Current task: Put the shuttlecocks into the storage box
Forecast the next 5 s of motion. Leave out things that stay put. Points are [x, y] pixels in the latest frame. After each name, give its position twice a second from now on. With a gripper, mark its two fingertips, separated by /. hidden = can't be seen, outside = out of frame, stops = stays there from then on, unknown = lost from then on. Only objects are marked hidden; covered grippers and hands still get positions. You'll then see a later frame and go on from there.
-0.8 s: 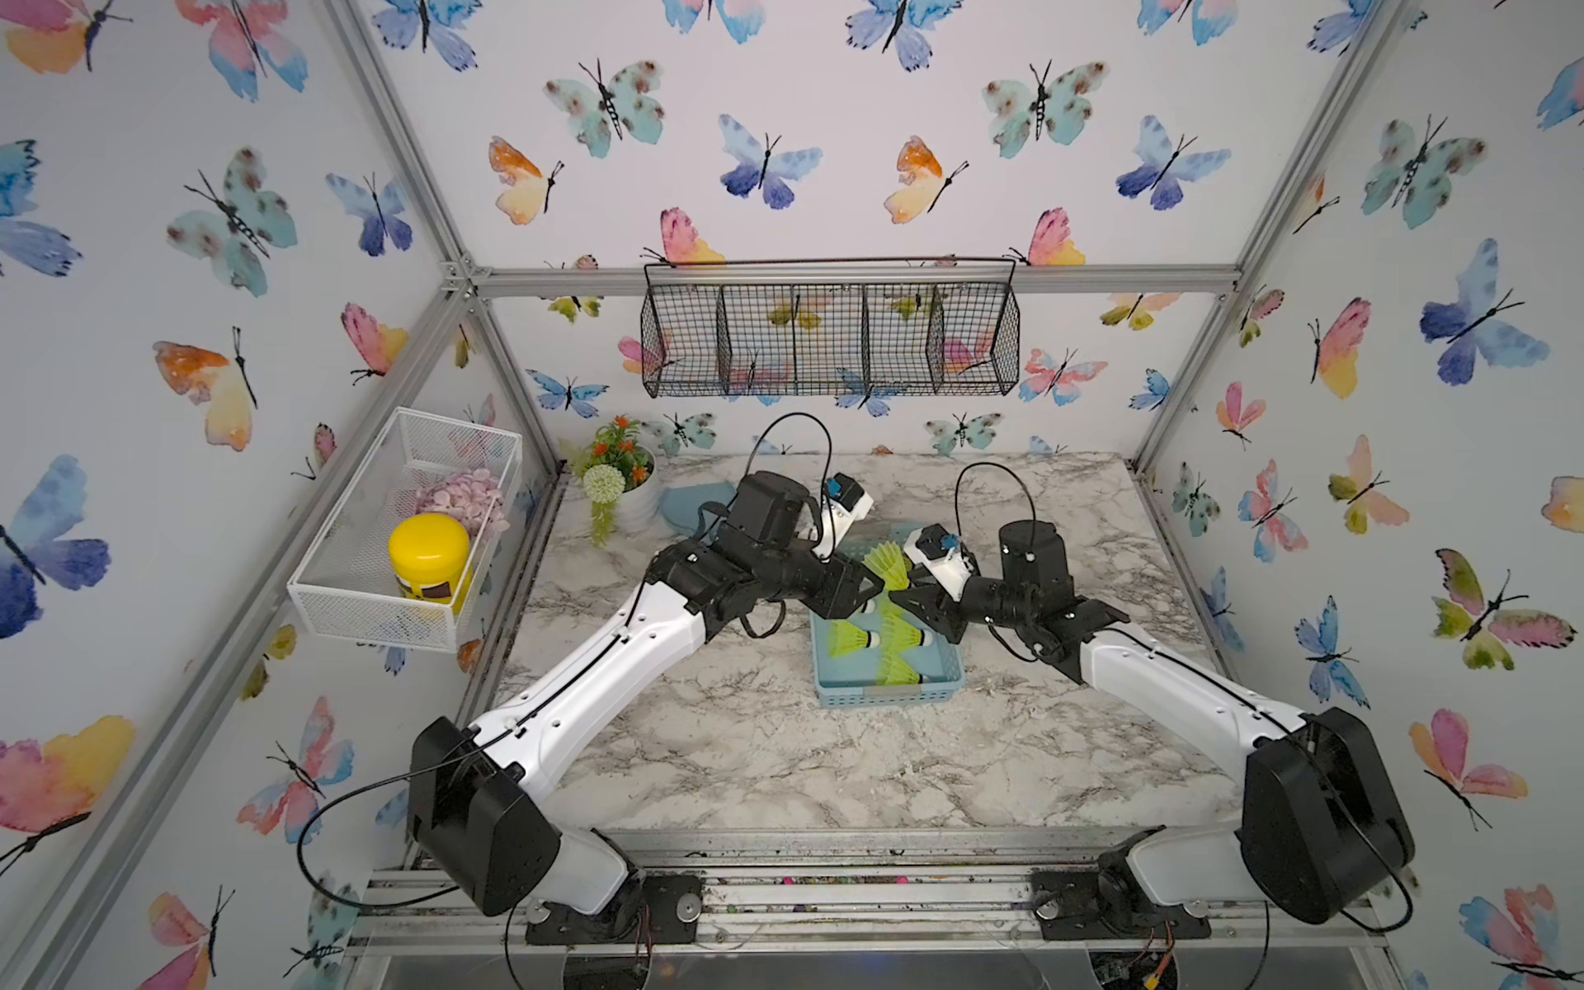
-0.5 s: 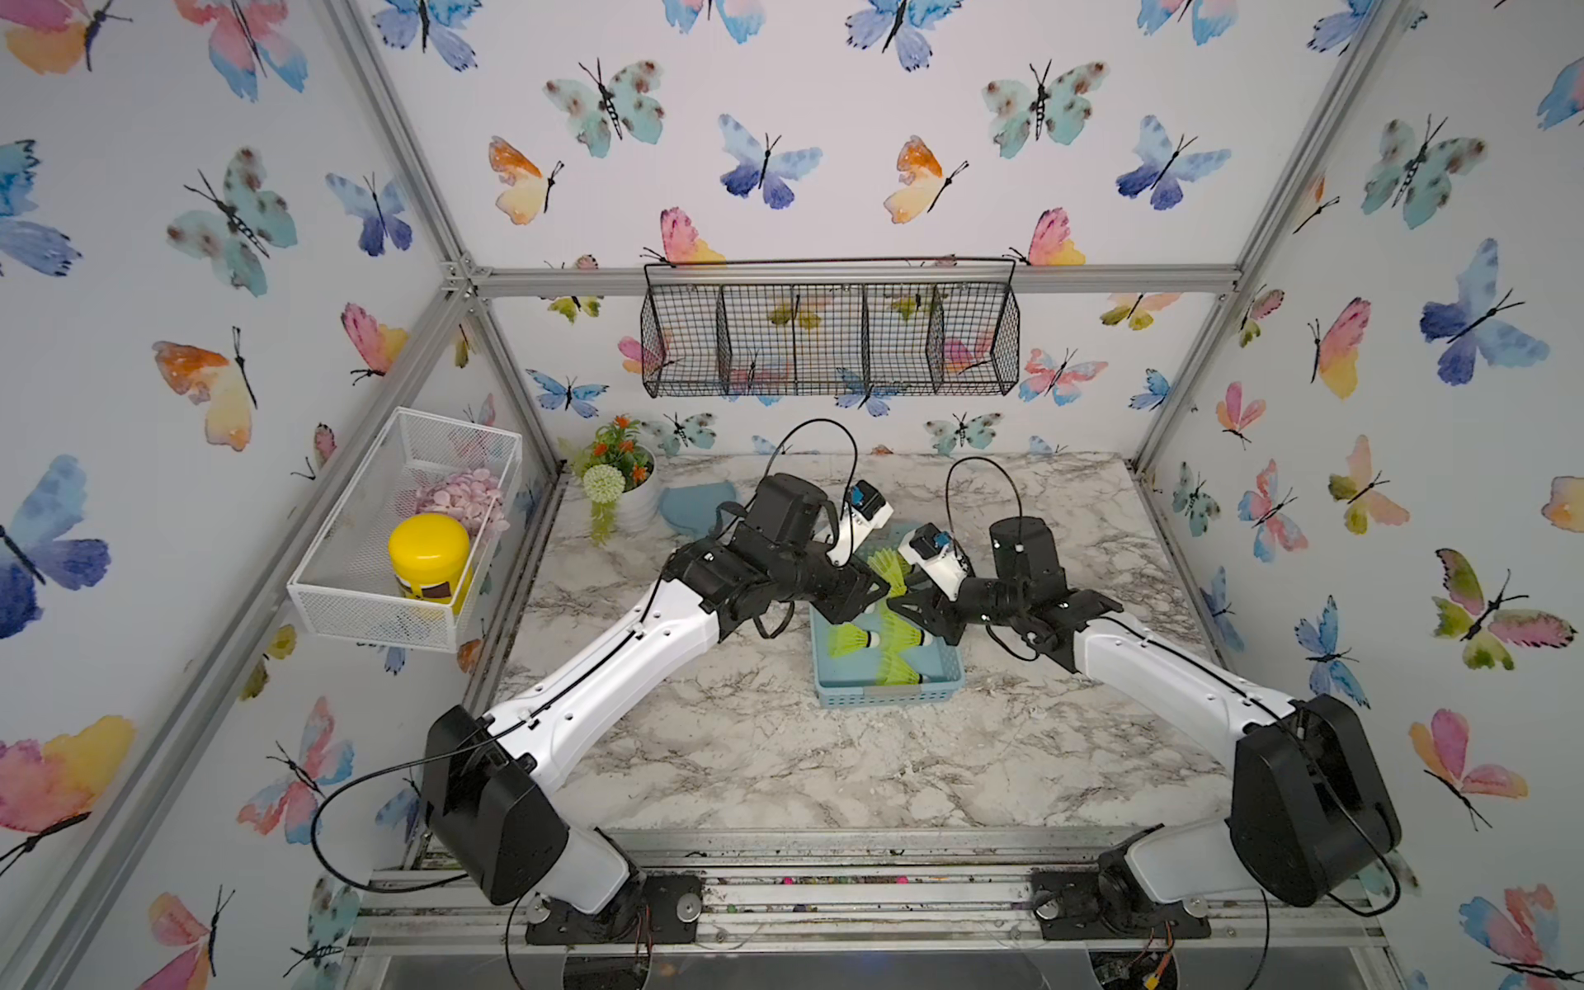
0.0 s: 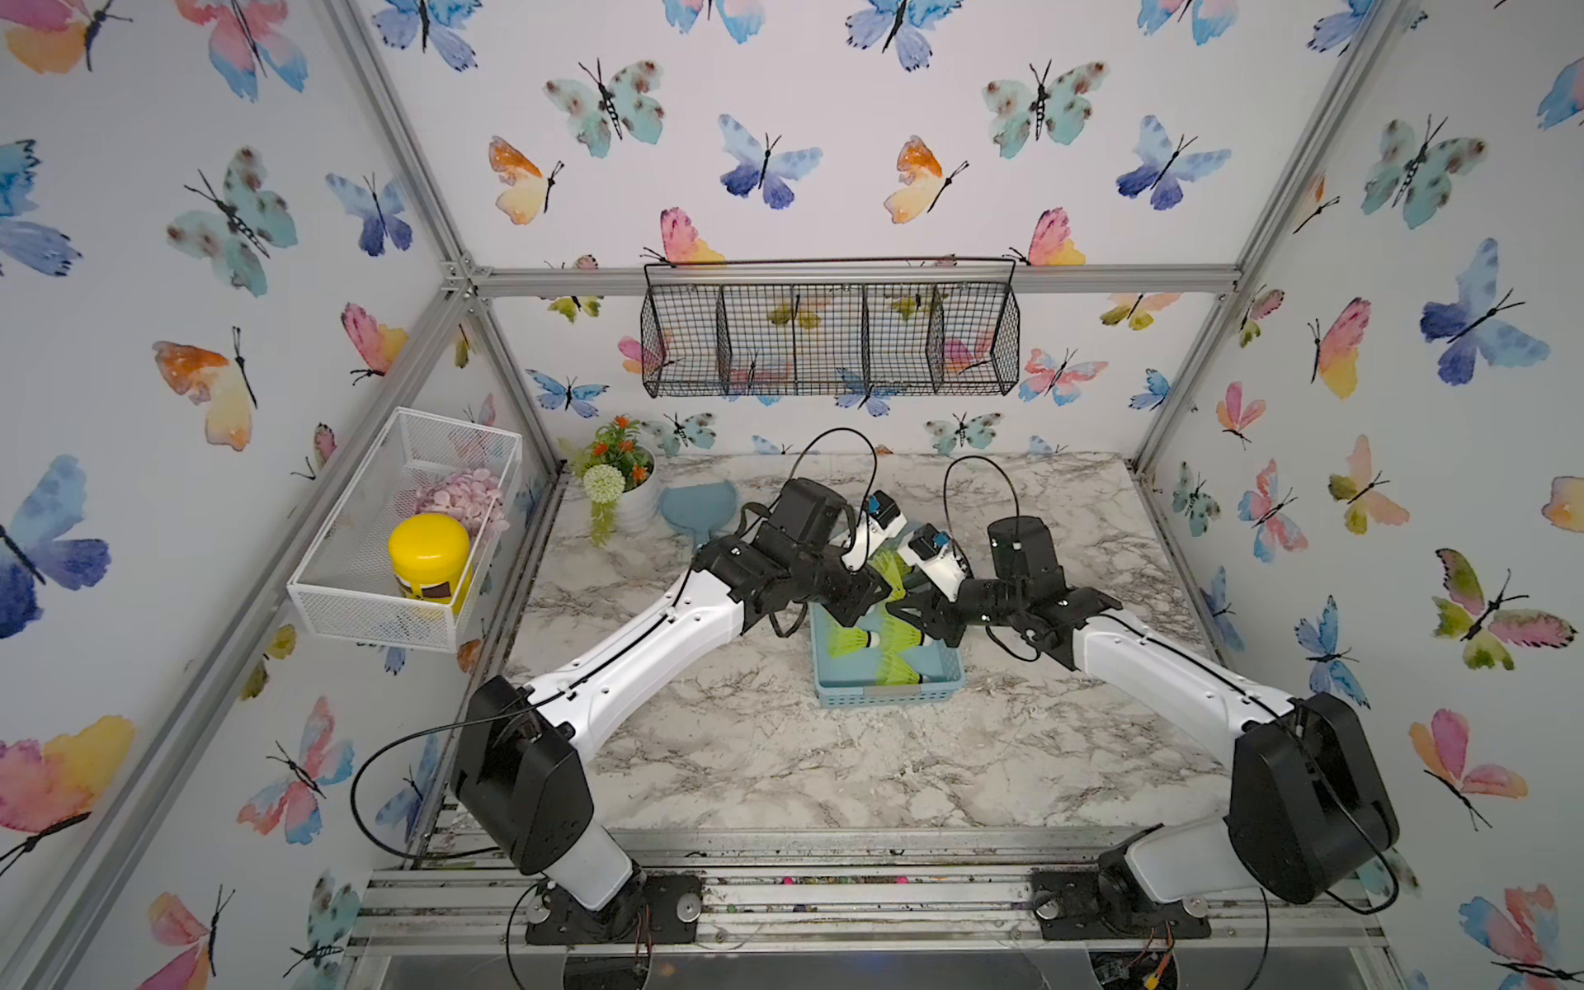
yellow-green shuttlecock: [888, 574] [874, 577] [848, 588] [855, 619] [863, 651] [866, 669] [864, 671] hidden hidden [846, 671] [846, 671]
left gripper: [894, 592]/[881, 577] [881, 592]/[871, 577] [858, 606]/[854, 588] [864, 630]/[862, 613] [870, 655]/[869, 638] [874, 670]/[873, 652] [873, 675]/[871, 655] [872, 681]/[868, 659] [875, 683]/[867, 662] [855, 673]/[841, 657] [742, 622]/[757, 619]
right gripper: [886, 606]/[901, 589] [894, 619]/[916, 589] [956, 616]/[946, 591] [960, 616]/[949, 589] [963, 616]/[952, 588] [965, 616]/[953, 587] [965, 616]/[952, 587] [963, 616]/[950, 589] [963, 616]/[948, 589] [974, 620]/[959, 589] [1000, 611]/[998, 578]

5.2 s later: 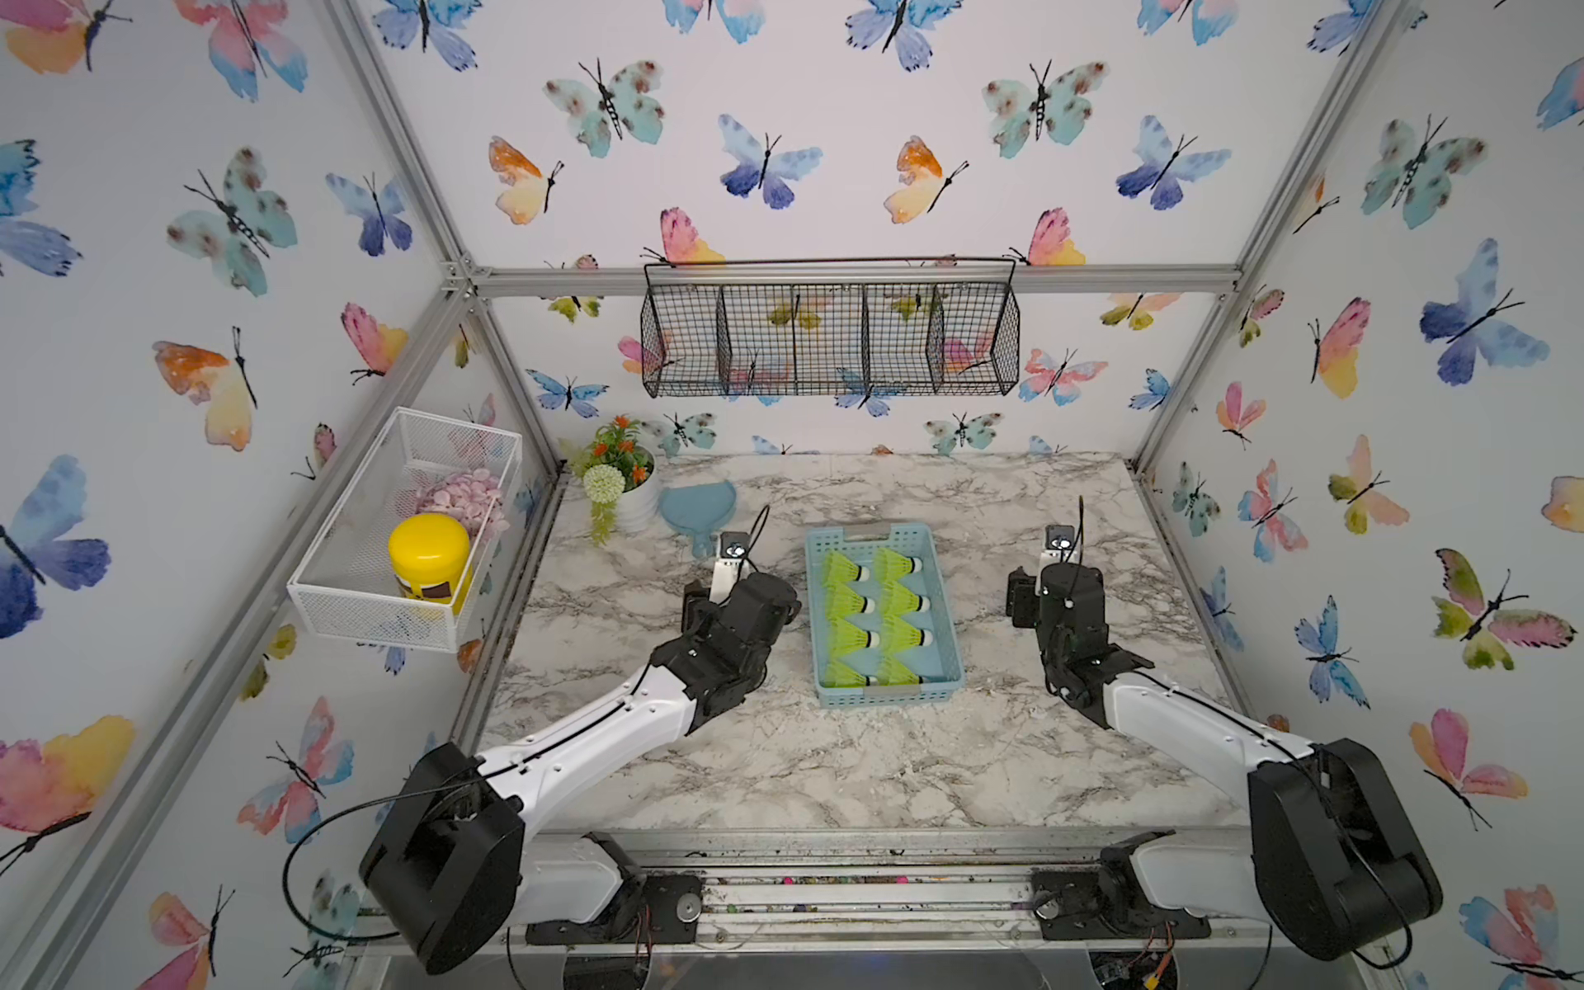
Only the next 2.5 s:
left gripper: [690, 599]/[720, 601] [585, 606]/[620, 616] [540, 629]/[603, 611] [572, 639]/[635, 603] [632, 643]/[664, 609] [648, 639]/[678, 604]
right gripper: [1010, 606]/[1015, 572] [1038, 612]/[1050, 574] [1049, 623]/[1064, 582] [1045, 635]/[1057, 591] [1039, 646]/[1046, 599] [1032, 643]/[1037, 596]

